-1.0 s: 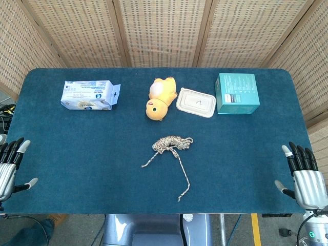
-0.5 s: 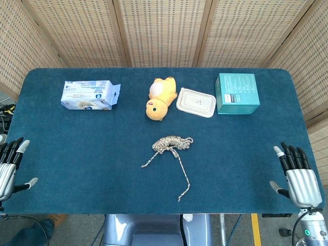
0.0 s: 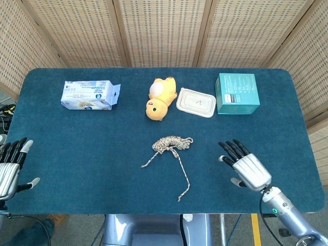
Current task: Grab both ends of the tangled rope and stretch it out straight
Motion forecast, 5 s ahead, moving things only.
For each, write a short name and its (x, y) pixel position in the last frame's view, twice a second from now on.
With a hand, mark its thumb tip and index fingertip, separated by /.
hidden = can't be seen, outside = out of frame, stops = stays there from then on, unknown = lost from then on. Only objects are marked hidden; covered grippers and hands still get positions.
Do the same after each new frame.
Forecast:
left robot hand: (39, 179)/(32, 141) (42, 179)/(37, 141) (44, 179)/(39, 142) (44, 179)/(39, 142) (44, 179)/(39, 142) (44, 179)/(40, 142) (46, 179)/(42, 142) (71, 169)/(75, 136) (100, 162)/(108, 139) (125, 164)/(133, 148) (138, 169)/(144, 156)
right robot hand: (232, 179)/(220, 159) (198, 190)/(183, 177) (184, 195)/(173, 187) (185, 194)/(176, 189) (186, 193)/(181, 190) (186, 192)/(183, 189) (189, 189)/(187, 187) (205, 180)/(202, 175) (212, 175)/(209, 171) (211, 174)/(207, 169) (210, 173)/(206, 168)

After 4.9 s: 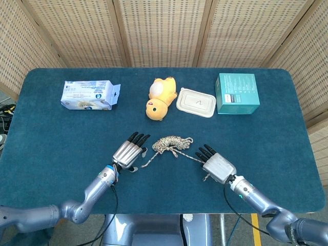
coiled beige rope: (173, 146) (173, 146) (173, 146) (173, 146) (173, 146) (173, 146) (173, 146) (166, 151) (164, 151) stops
left robot hand: (137, 169)/(143, 155) (142, 169)/(147, 158) (145, 167)/(148, 160) (145, 166)/(147, 161) (144, 166)/(146, 162) (141, 163)/(142, 160) (140, 162)/(141, 159) (126, 154)/(127, 151) (116, 149)/(117, 146) (101, 145)/(102, 142) (88, 143)/(89, 136)
right robot hand: (210, 173)/(207, 168) (209, 173)/(206, 168) (209, 173)/(206, 168) (209, 173)/(206, 168) (209, 173)/(206, 168) (210, 173)/(207, 168) (210, 173)/(207, 168) (209, 173)/(206, 169) (218, 166)/(215, 161) (230, 158)/(227, 154) (240, 156)/(236, 149)

